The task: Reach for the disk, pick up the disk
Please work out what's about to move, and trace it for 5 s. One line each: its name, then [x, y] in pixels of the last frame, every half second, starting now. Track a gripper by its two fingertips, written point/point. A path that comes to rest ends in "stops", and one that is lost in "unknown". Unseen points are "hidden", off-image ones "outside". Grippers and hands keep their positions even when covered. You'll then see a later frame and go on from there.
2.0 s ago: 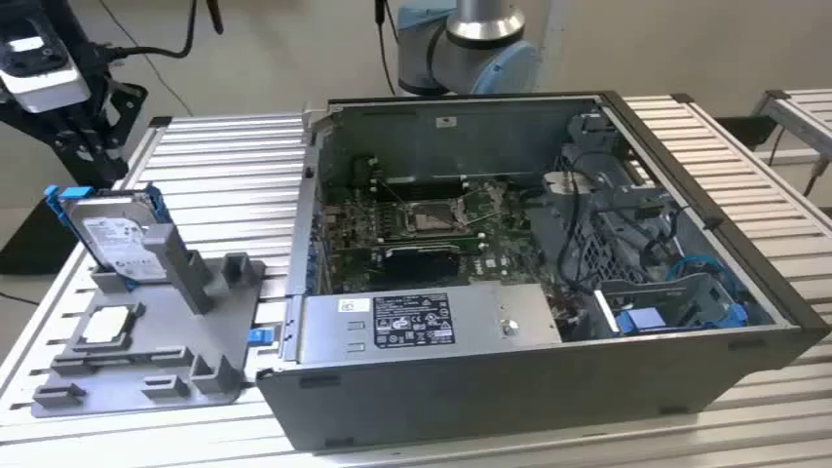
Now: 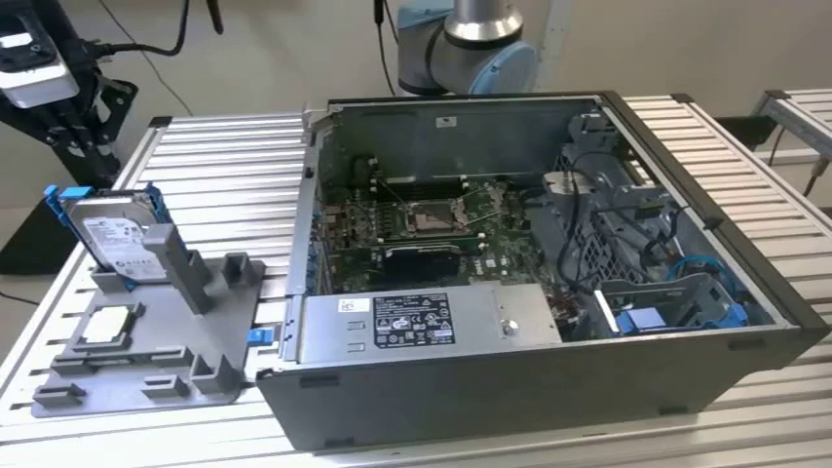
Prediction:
gripper: [107, 177]/[107, 177] [88, 179]/[88, 179] [74, 180]/[74, 180] [63, 182]/[63, 182] [58, 182]/[58, 182] stops

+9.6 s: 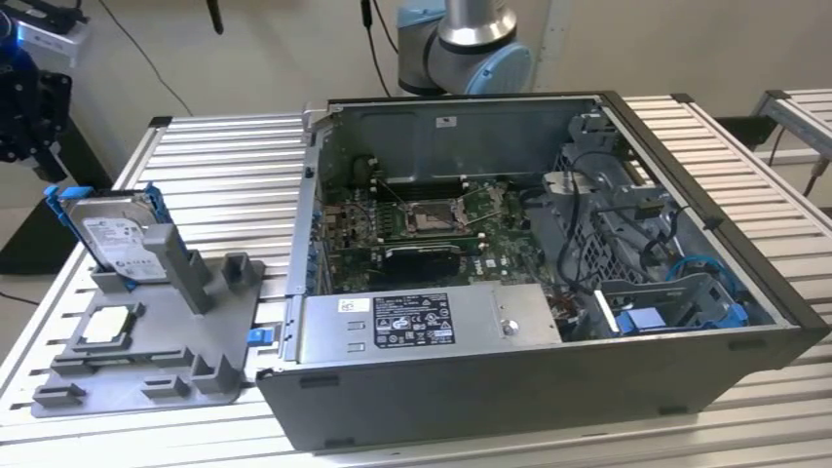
gripper: [52, 185]/[52, 185] [54, 187]/[54, 187] [56, 189]/[56, 189] [58, 191]/[58, 191] [66, 179]/[46, 198] [78, 157]/[24, 209] [81, 158]/[28, 209] [86, 162]/[35, 214] [88, 168]/[42, 220] [88, 171]/[47, 223] [90, 175]/[50, 227]

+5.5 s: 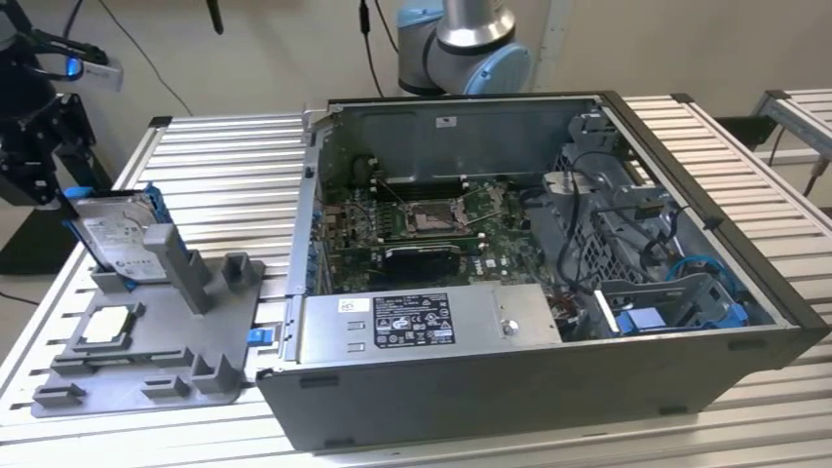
gripper: [92, 179]/[55, 231] [94, 184]/[60, 236] [95, 187]/[61, 239] [95, 188]/[62, 239] [97, 192]/[64, 244] [99, 197]/[67, 249] [101, 202]/[70, 254] [102, 206]/[71, 258] [105, 208]/[75, 260] [112, 209]/[84, 261] [113, 211]/[85, 263]

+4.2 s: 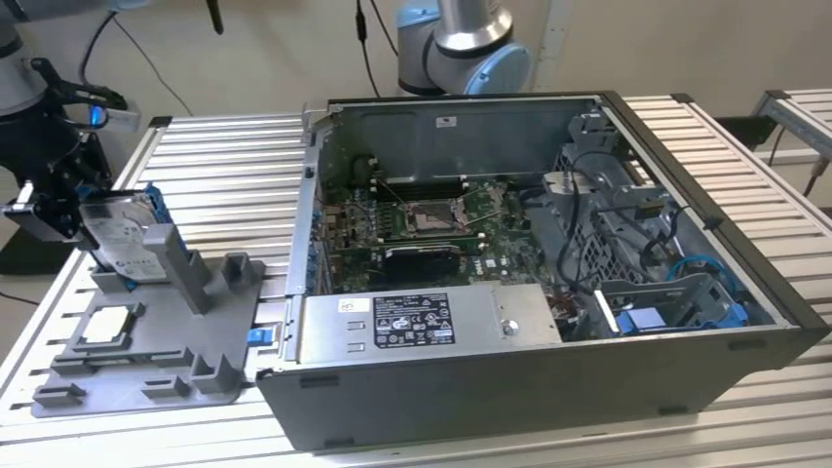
gripper: [109, 208]/[79, 260] [113, 210]/[85, 262] [113, 212]/[84, 264] [113, 212]/[86, 264] [114, 212]/[87, 264] [107, 243]/[107, 243] stops

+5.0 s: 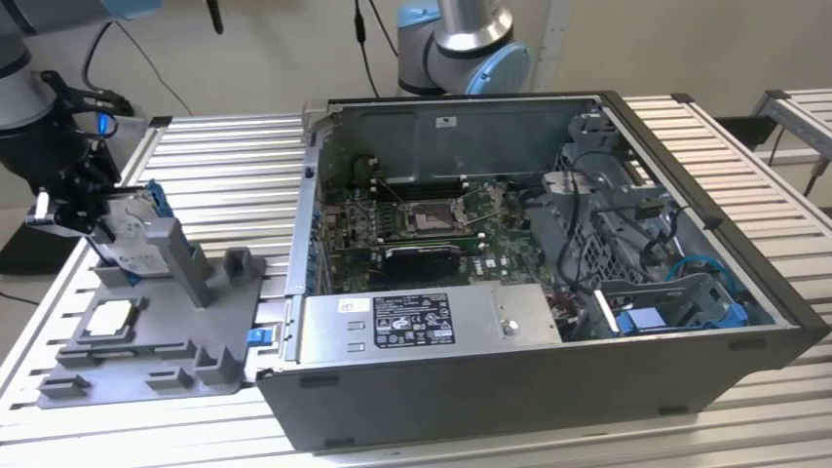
hard disk in blue caddy: [122, 233] [122, 232] [122, 231] [122, 230] [122, 228] [121, 226] [121, 223] [119, 219] [117, 216] [115, 212] [113, 208]
gripper: [109, 238]/[109, 238] [109, 236]/[109, 236] [109, 236]/[109, 236] [109, 236]/[109, 236] [109, 236]/[109, 236] [108, 234]/[108, 234] [104, 230]/[104, 230] [101, 226]/[101, 226] [98, 221]/[98, 221] [95, 217]/[95, 217] [91, 212]/[91, 212]

